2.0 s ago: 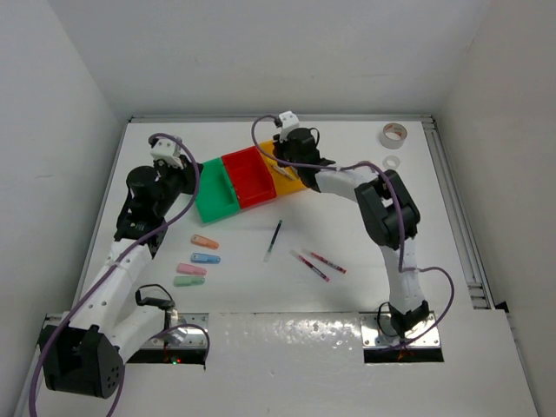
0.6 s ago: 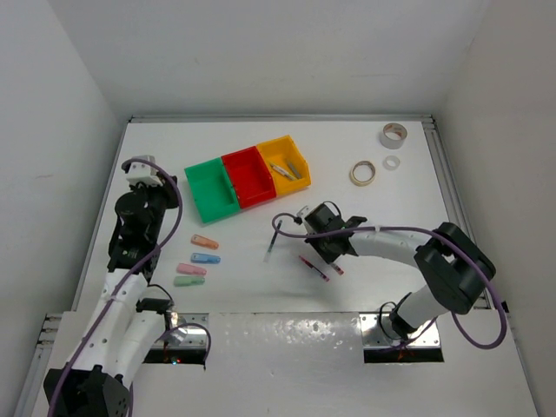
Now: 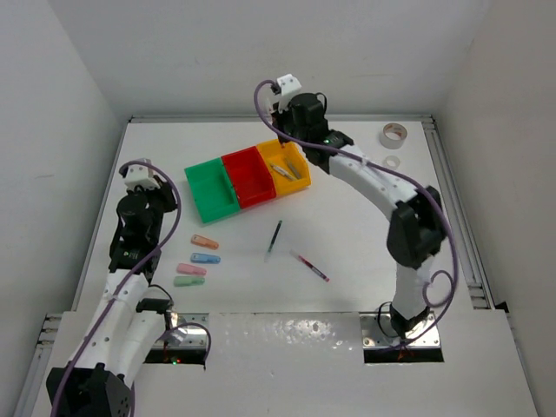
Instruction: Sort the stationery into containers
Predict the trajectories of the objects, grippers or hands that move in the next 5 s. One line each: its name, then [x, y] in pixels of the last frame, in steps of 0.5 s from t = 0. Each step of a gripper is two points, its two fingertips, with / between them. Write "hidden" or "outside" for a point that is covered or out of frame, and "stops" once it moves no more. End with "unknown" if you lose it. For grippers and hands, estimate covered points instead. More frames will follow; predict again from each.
red patterned pen: [277, 127] [278, 159] [278, 171] [276, 174] [275, 175] [275, 175] [275, 175] [275, 175] [275, 175] [275, 175] hidden
red pen with clear cap: [310, 266] [310, 266] [310, 266] [310, 266] [310, 266] [310, 266] [293, 178] [285, 150] [287, 169] stops
robot's left gripper: [164, 182]/[168, 181] [154, 183]/[158, 182] [151, 184]/[155, 182] [149, 181]/[153, 180] [150, 184]/[154, 183] [151, 186]/[156, 185] [152, 187]/[156, 186] [144, 192]/[149, 190] [141, 195]/[146, 193] [141, 195]/[146, 193] [145, 189]/[150, 188]
robot's right gripper: [277, 123]/[277, 123] [278, 154]/[279, 154] [283, 166]/[284, 166] [277, 155]/[283, 152] [291, 252]/[303, 234] [307, 268]/[310, 265] [290, 191]/[291, 190] [283, 145]/[283, 145] [285, 159]/[286, 159] [281, 148]/[295, 145] [264, 215]/[287, 217]

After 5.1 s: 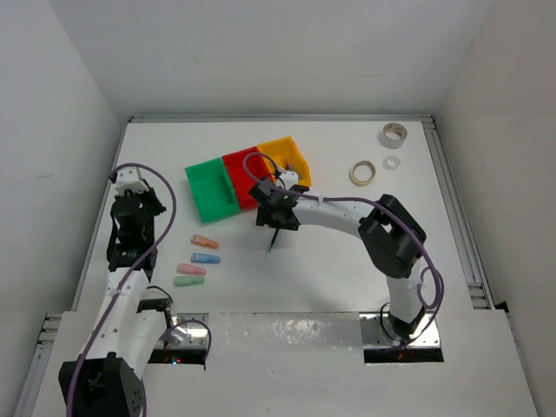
dark green pen: [274, 240] [288, 247] [288, 226] [283, 174] stops
orange highlighter: [205, 242] [205, 242] [205, 242] [205, 242] [205, 242] [205, 242] [205, 242] [205, 242] [205, 242] [211, 232] [212, 209]
robot's left gripper: [146, 189]/[151, 187] [145, 190]/[150, 189] [150, 193]/[172, 193] [177, 201]/[200, 219] [188, 209]/[207, 232] [193, 220]/[199, 243] [205, 239]/[203, 248] [208, 238]/[204, 250] [210, 238]/[206, 248] [210, 239]/[208, 246] [222, 202]/[224, 208]
robot's right gripper: [266, 221]/[287, 224] [278, 237]/[282, 238] [291, 233]/[292, 233] [274, 135]/[274, 134] [280, 165]/[281, 164] [276, 167]/[291, 161] [290, 159]/[306, 153] [303, 180]/[320, 174] [308, 182]/[325, 175] [314, 179]/[332, 172] [318, 179]/[337, 173]

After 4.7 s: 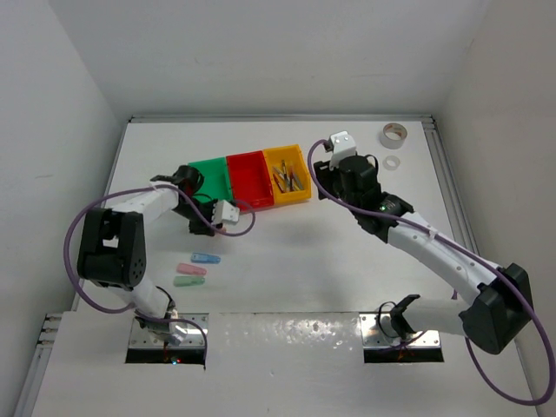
orange highlighter: [214, 227] [210, 192] [211, 176] [220, 188] [222, 191] stops
blue highlighter: [206, 258] [206, 258] [206, 258] [206, 258] [206, 258] hidden hidden [208, 240] [208, 193] [210, 182] [213, 192]
robot's left gripper: [216, 229]/[215, 235] [210, 168]/[217, 169] [202, 167]/[212, 165] [211, 167]/[221, 171] [212, 239]/[211, 261] [215, 245]/[214, 265] [213, 247]/[213, 261] [216, 241]/[217, 247] [209, 163]/[215, 164] [206, 167]/[212, 167] [194, 171]/[213, 172]
robot's right gripper: [318, 178]/[336, 172] [319, 182]/[337, 176] [322, 183]/[340, 177] [320, 186]/[338, 179] [317, 197]/[335, 189] [320, 199]/[340, 191] [324, 197]/[344, 189] [326, 195]/[346, 188] stops

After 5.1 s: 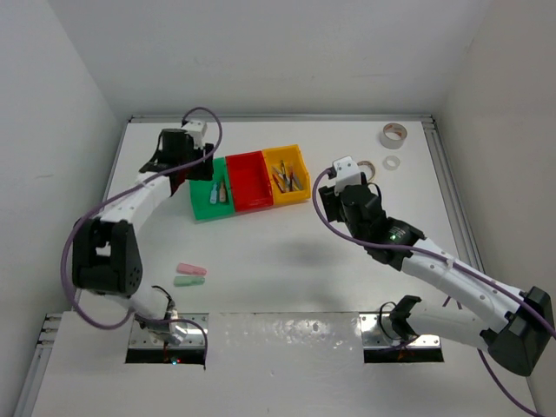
pink highlighter: [191, 269] hidden hidden hidden [215, 229] [213, 199] [205, 176] [203, 185] [208, 190] stops
robot's left gripper: [195, 168]/[214, 172] [198, 239]/[196, 261] [195, 255]/[191, 273] [194, 259]/[192, 273] [199, 257]/[198, 264] [213, 194]/[219, 198] [200, 176]/[207, 174] [191, 180]/[203, 178] [197, 171]/[208, 171] [197, 244]/[197, 272] [193, 263]/[189, 289]
robot's right gripper: [328, 197]/[349, 189] [328, 202]/[348, 194] [329, 203]/[350, 195] [332, 202]/[353, 195] [335, 201]/[356, 194] [334, 202]/[355, 194] [336, 201]/[357, 194] [335, 204]/[356, 197] [336, 205]/[357, 198] [333, 209]/[354, 201] [332, 212]/[352, 204]

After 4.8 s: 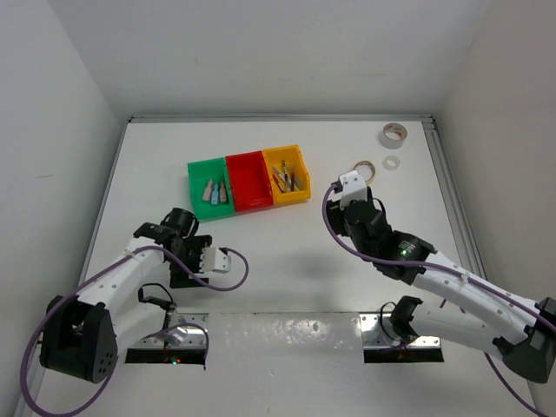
thin beige tape roll: [362, 173] [362, 173] [362, 173] [362, 173] [362, 173] hidden [363, 173] [364, 173] [365, 174] [315, 173] [259, 171]
robot's left gripper: [193, 257]/[189, 286] [190, 272]/[189, 289] [209, 242]/[212, 248] [211, 178]/[217, 177] [199, 186]/[211, 185] [205, 173]/[221, 171] [190, 140]/[208, 139] [163, 151]/[181, 148] [156, 150]/[173, 146] [141, 151]/[158, 145] [143, 153]/[159, 147]
robot's right gripper: [332, 211]/[352, 203] [333, 211]/[354, 204] [334, 211]/[355, 203] [335, 210]/[357, 202] [337, 205]/[360, 198] [368, 178]/[381, 182] [366, 158]/[380, 166] [370, 175]/[380, 181] [375, 181]/[376, 182] [307, 129]/[308, 129] [259, 170]/[260, 169]

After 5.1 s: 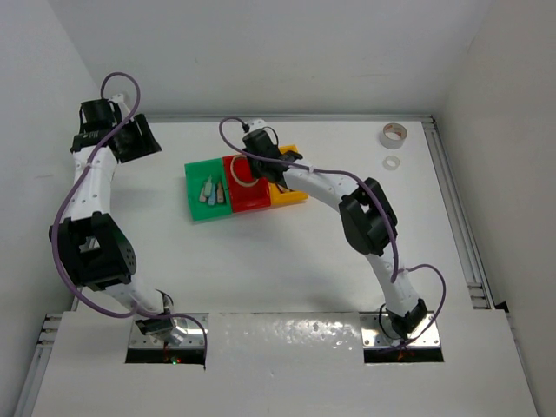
thin beige tape roll: [246, 170] [246, 175] [248, 184] stops
wide grey tape roll: [393, 136] [393, 136] [393, 136] [393, 136] [393, 136] [392, 136] [392, 136] [384, 129] [320, 130] [244, 158] [245, 173]
robot's left gripper: [143, 153]/[160, 148] [143, 154]/[159, 148] [143, 153]/[160, 148] [144, 154]/[160, 148] [139, 158]/[155, 151] [132, 163]/[148, 157] [128, 164]/[144, 157] [125, 165]/[141, 158] [127, 164]/[143, 157] [135, 166]/[151, 159] [137, 165]/[152, 158]
robot's right gripper: [257, 167]/[258, 167] [257, 172]/[259, 172] [246, 172]/[256, 170] [305, 90]/[319, 92] [384, 121]/[398, 132] [406, 131]/[414, 142] [400, 141]/[406, 149] [404, 150]/[404, 150] [324, 103]/[325, 103] [254, 157]/[254, 157] [256, 161]/[256, 160]

